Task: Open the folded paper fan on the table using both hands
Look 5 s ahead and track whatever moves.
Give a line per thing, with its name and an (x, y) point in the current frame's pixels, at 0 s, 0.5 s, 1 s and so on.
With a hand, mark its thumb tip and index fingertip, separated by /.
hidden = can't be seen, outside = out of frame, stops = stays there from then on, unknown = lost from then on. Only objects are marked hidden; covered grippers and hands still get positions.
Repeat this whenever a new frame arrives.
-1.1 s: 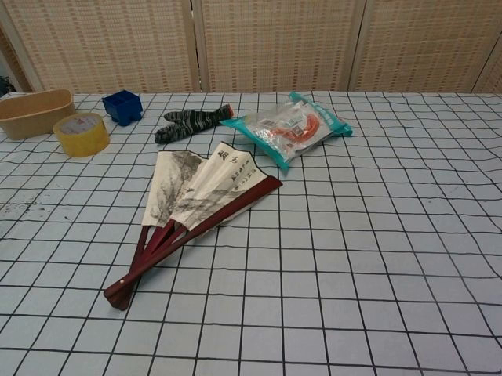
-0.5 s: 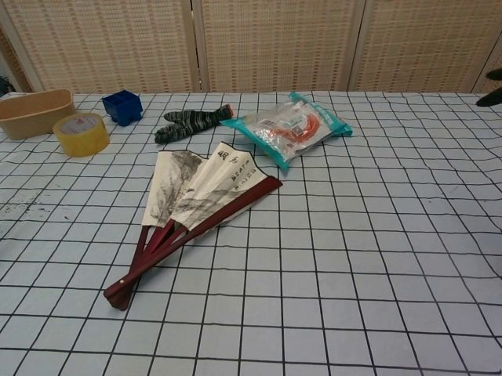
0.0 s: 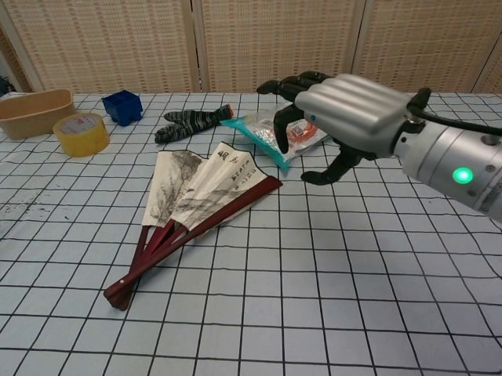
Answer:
paper folding fan with dark red ribs: (195, 205) (195, 205) (194, 206) (190, 207) (165, 202) (113, 163) (90, 125) (81, 123) (85, 121) (98, 102) (139, 104)
right robot hand: (302, 177)/(285, 152) (258, 209)/(239, 185) (234, 224)/(219, 204) (215, 225)/(208, 213) (195, 201)/(194, 193) (171, 143)/(174, 135) (154, 109)/(158, 99) (136, 107)/(143, 99) (125, 102)/(130, 94) (148, 85)/(155, 78) (216, 82)/(222, 73)
left robot hand: outside outside outside outside outside outside (64, 201)/(64, 172) (85, 171)/(78, 155) (85, 148)/(33, 134) (65, 135)/(16, 125) (16, 132)/(15, 119)

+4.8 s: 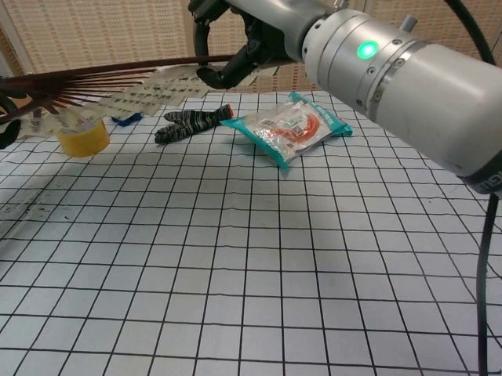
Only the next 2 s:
paper folding fan with dark red ribs: (119, 94) (169, 119) (161, 179) (166, 202) (146, 190)
right robot hand: (198, 72)/(203, 64) (245, 96)/(251, 86) (284, 170)/(264, 144) (384, 242)/(318, 168) outside
left robot hand: (18, 122)/(16, 111) (13, 146)/(14, 130) (27, 222)/(22, 186) (0, 235)/(13, 168) outside

